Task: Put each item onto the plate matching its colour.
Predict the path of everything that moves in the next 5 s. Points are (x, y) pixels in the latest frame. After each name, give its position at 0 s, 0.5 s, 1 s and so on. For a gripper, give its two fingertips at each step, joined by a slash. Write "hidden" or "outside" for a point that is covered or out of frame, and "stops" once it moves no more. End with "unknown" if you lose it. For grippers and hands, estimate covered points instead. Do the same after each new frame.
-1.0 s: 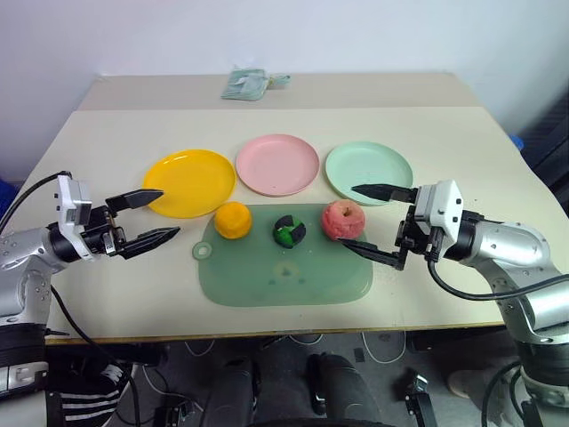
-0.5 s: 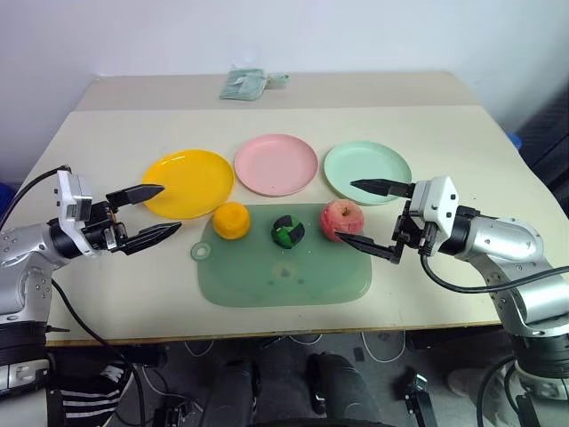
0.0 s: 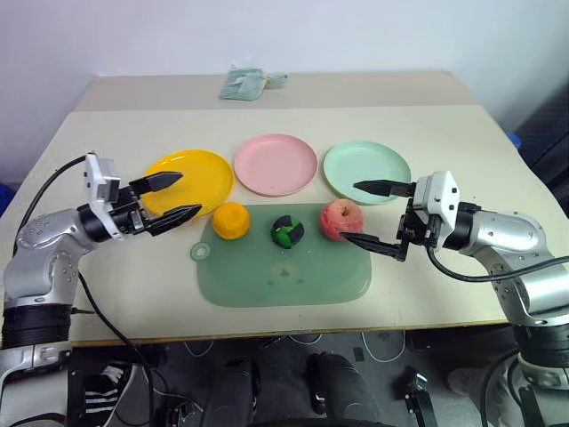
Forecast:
orange fruit: (232, 221) (232, 221) (232, 221) (233, 219) (185, 173) (193, 181) stops
green and black ball: (288, 231) (288, 231) (288, 231) (288, 231) (288, 231) (288, 231) (288, 231) (288, 231) (290, 230) (316, 207) (343, 184)
left gripper: (183, 174)/(203, 206) (211, 189)/(228, 215) (228, 202)/(245, 229) (226, 204)/(248, 227) (175, 165)/(204, 172) (179, 170)/(209, 180) (183, 176)/(207, 198) (194, 194)/(211, 227) (204, 207)/(213, 250) (206, 196)/(220, 235) (209, 185)/(227, 221)
right gripper: (353, 185)/(339, 233) (351, 185)/(340, 233) (351, 185)/(339, 235) (349, 184)/(337, 234) (338, 153)/(316, 197) (328, 155)/(307, 198) (313, 179)/(298, 217) (294, 201)/(286, 235) (281, 218)/(277, 248) (309, 193)/(301, 216) (336, 168)/(324, 184)

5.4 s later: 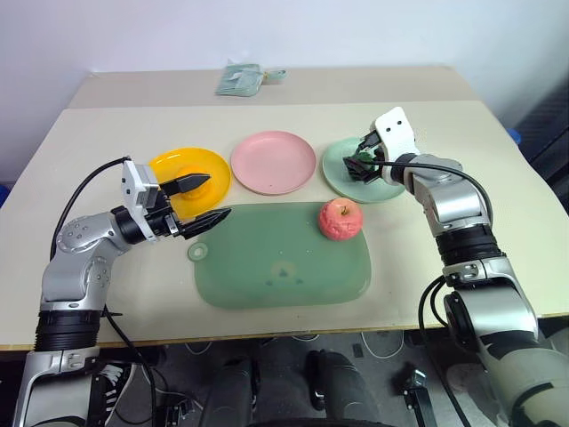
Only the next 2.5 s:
pink apple: (342, 221) (342, 221) (331, 208) (303, 175) (286, 159) (286, 167)
left gripper: (211, 176)/(232, 209) (214, 191)/(230, 228) (212, 198)/(226, 234) (203, 184)/(223, 215) (196, 179)/(220, 206) (188, 177)/(212, 207)
right gripper: (358, 149)/(343, 158) (349, 173)/(330, 196) (332, 186)/(316, 211) (305, 159)/(287, 178) (290, 141)/(274, 161) (311, 128)/(287, 160)

